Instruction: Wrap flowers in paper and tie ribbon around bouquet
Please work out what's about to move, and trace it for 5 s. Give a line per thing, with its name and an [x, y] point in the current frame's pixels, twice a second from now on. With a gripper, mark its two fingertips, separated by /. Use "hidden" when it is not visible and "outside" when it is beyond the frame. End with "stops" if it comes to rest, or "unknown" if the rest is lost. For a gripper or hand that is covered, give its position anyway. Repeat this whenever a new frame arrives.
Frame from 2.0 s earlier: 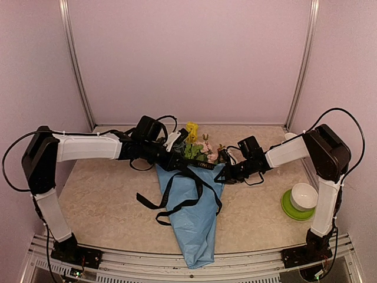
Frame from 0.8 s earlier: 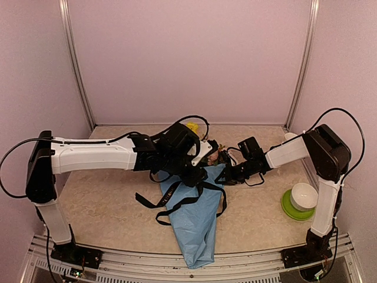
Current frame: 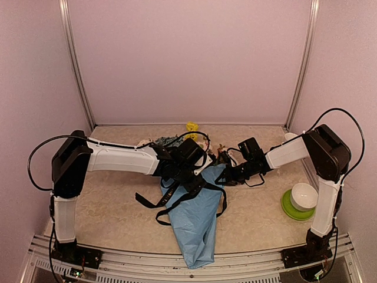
black ribbon: [181, 198] [181, 197] [181, 197] [182, 198] [187, 197] [190, 197] [184, 197] [179, 201] [181, 208] [184, 206] [184, 206]
robot's left gripper: [191, 173]/[202, 187] [194, 181]/[197, 186] [195, 180]/[197, 183] [198, 190]/[198, 190] [204, 197]/[204, 197] [191, 184]/[191, 184] [184, 199]/[184, 199] [176, 187]/[176, 187] [177, 195]/[177, 195] [188, 175]/[188, 175] [191, 184]/[191, 184]

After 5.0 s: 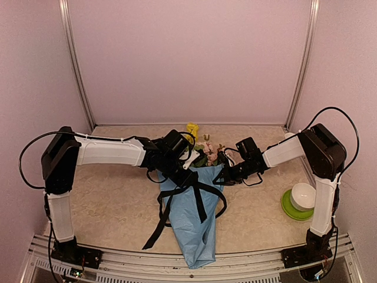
robot's right gripper: [214, 183]/[214, 183] [217, 181]/[220, 182] [218, 163]/[226, 163] [192, 226]/[195, 224] [203, 251]/[205, 248] [213, 255]/[214, 251] [194, 212]/[196, 207] [186, 219]/[189, 214] [197, 238]/[200, 235] [200, 229]/[207, 224] [192, 218]/[203, 213]

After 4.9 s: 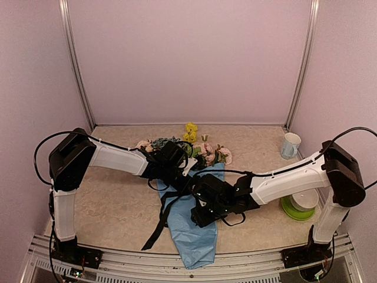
robot's left gripper: [195, 189]/[195, 189] [194, 188]/[195, 189] [186, 172]/[194, 178] [158, 199]/[167, 203] [158, 196]/[167, 201] [178, 196]/[186, 202] [181, 197]/[184, 200] [178, 191]/[179, 192] [180, 193]/[188, 200] [181, 196]/[185, 199] [178, 196]/[183, 200]
robot's right gripper: [192, 219]/[203, 213] [200, 216]/[201, 216] [204, 216]/[204, 216] [203, 217]/[203, 217] [203, 217]/[203, 217] [203, 217]/[203, 217] [203, 217]/[203, 217] [206, 217]/[206, 217] [206, 220]/[206, 220] stops

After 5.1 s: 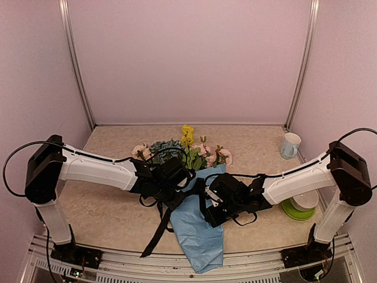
flower bouquet in blue paper: [192, 193] [191, 194] [190, 195] [190, 195] [190, 195] [190, 195] [189, 195] [190, 193] [190, 191] [186, 181] [182, 173]
black ribbon: [182, 209] [181, 209] [181, 210] [182, 207] [184, 202] [191, 194] [201, 184] [198, 192] [193, 200] [187, 196] [183, 190]
robot's left gripper: [176, 196]/[181, 200] [166, 199]/[173, 205] [162, 207]/[167, 212] [162, 205]/[162, 205] [166, 190]/[166, 190] [172, 192]/[172, 192] [169, 192]/[169, 192] [152, 201]/[152, 201] [132, 200]/[132, 200] [105, 183]/[105, 183] [97, 179]/[97, 179]
robot's right gripper: [206, 220]/[206, 220] [205, 221]/[205, 221] [204, 221]/[204, 221] [204, 221]/[204, 221] [209, 228]/[209, 228] [216, 194]/[216, 194] [265, 123]/[265, 123] [282, 138]/[282, 138] [290, 166]/[290, 166] [297, 172]/[297, 172] [298, 174]/[298, 174]

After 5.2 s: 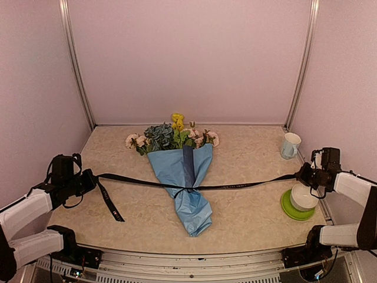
flower bouquet in blue paper: [180, 170] [181, 171] [181, 171] [181, 171] [182, 172] [183, 173] [183, 173] [183, 173] [183, 173] [183, 172] [177, 180]
black ribbon: [182, 188] [178, 190] [180, 190] [184, 191] [185, 191] [186, 192] [186, 192] [186, 192] [186, 191] [187, 192] [169, 209]
robot's left gripper: [96, 178]/[96, 178] [107, 175]/[107, 175] [110, 172]/[110, 172] [111, 173]/[111, 173] [110, 169]/[110, 169] [109, 170]/[109, 170] [109, 170]/[109, 170] [110, 168]/[110, 168] [110, 168]/[110, 168] [108, 165]/[108, 165] [92, 157]/[92, 157]
robot's right gripper: [297, 174]/[297, 174] [257, 181]/[257, 181] [226, 172]/[247, 167] [191, 176]/[211, 170] [203, 188]/[221, 183] [205, 176]/[222, 174] [220, 181]/[233, 176] [218, 210]/[229, 198] [214, 204]/[220, 195] [221, 203]/[221, 203] [212, 240]/[212, 240]

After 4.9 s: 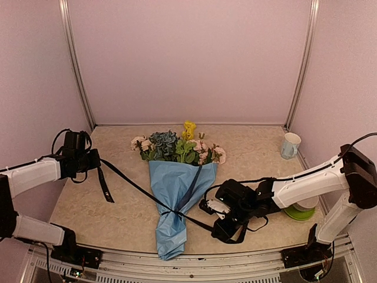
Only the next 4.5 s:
flower bouquet in blue paper: [177, 180] [176, 180] [177, 176] [179, 177] [180, 177] [181, 178] [184, 179] [185, 179] [189, 178] [190, 177]
black ribbon: [169, 209] [166, 210] [174, 208] [182, 206] [191, 204] [199, 202] [199, 209] [192, 208] [180, 204] [182, 203]
robot's left gripper: [95, 159]/[95, 159] [85, 157]/[85, 157] [84, 158]/[84, 158] [130, 158]/[140, 161] [176, 188]/[181, 201] [195, 193]/[196, 193] [203, 193]/[203, 193] [203, 192]/[203, 192] [202, 186]/[202, 186] [203, 179]/[203, 179]
robot's right gripper: [213, 236]/[213, 236] [215, 244]/[215, 244] [221, 234]/[221, 234] [190, 195]/[190, 195] [185, 186]/[185, 185] [187, 192]/[187, 192] [202, 196]/[206, 188] [190, 235]/[191, 232] [191, 238]/[191, 237] [190, 239]/[190, 236]

